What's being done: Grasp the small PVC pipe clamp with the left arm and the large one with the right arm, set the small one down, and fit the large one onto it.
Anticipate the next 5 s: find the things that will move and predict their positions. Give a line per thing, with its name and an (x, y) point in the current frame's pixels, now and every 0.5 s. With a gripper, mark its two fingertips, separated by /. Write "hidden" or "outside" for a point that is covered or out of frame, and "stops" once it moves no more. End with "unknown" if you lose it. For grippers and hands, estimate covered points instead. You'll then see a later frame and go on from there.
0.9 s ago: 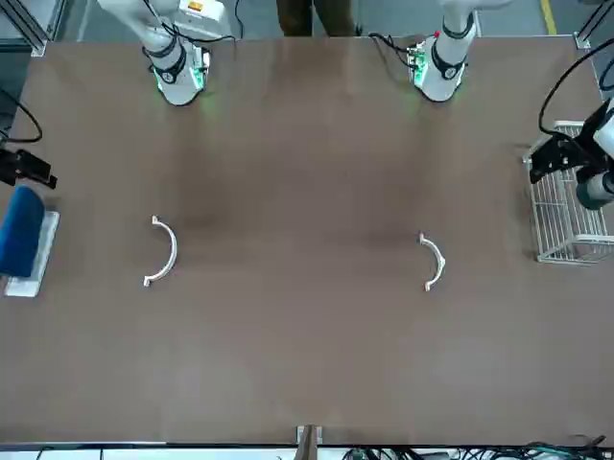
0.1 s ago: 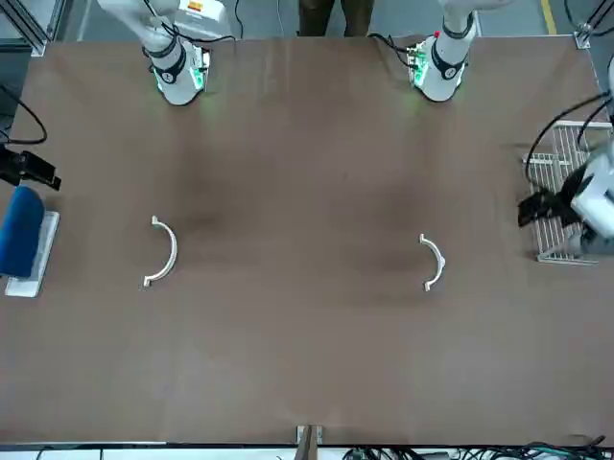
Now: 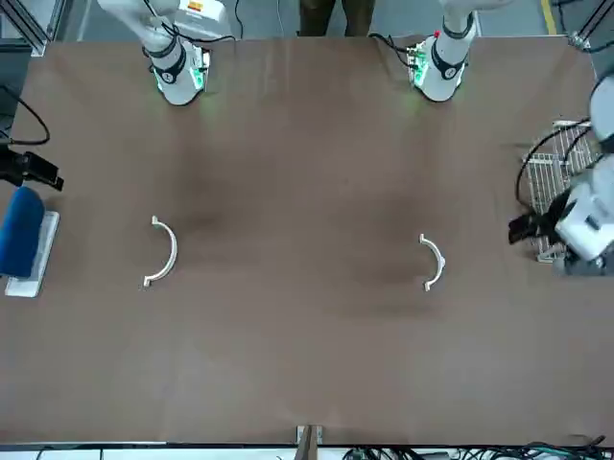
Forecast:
small white PVC pipe clamp: (434, 262) (434, 262) (434, 262) (434, 262) (435, 269) (413, 274) (351, 249) (316, 236) (308, 244) stops
left gripper: (61, 191)/(63, 179) (94, 210)/(95, 198) (139, 218)/(141, 204) (168, 228)/(171, 216) (175, 238)/(186, 230) (171, 244)/(186, 239) (171, 246)/(182, 244) (171, 247)/(180, 245) (171, 246)/(180, 245) (167, 247)/(176, 246) (184, 247)/(194, 244)
right gripper: (509, 230)/(510, 243) (438, 261)/(443, 272) (429, 256)/(444, 263) (434, 259)/(446, 263) (438, 265)/(447, 268) (415, 269)/(424, 272) (355, 246)/(365, 249) (321, 235)/(331, 237) (313, 243)/(322, 244) (311, 245)/(325, 246) (332, 250)/(345, 256)

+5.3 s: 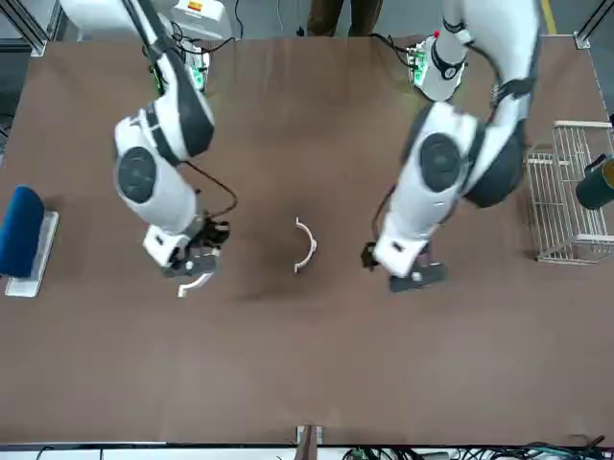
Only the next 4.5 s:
large white PVC pipe clamp: (201, 255) (238, 250) (275, 245) (312, 240) stops
left gripper: (215, 244)/(224, 240) (250, 243)/(260, 239) (285, 241)/(295, 238) (320, 240)/(330, 238) (320, 241)/(330, 239) (320, 243)/(333, 240) (305, 250)/(319, 242) (269, 265)/(275, 252) (156, 251)/(158, 235) (55, 193)/(59, 182)
right gripper: (363, 257)/(370, 270) (414, 222)/(420, 236) (466, 188)/(470, 201) (517, 153)/(520, 167) (497, 168)/(499, 181) (496, 174)/(498, 186) (496, 178)/(499, 190) (498, 186)/(501, 198) (495, 198)/(499, 210) (494, 196)/(498, 208)

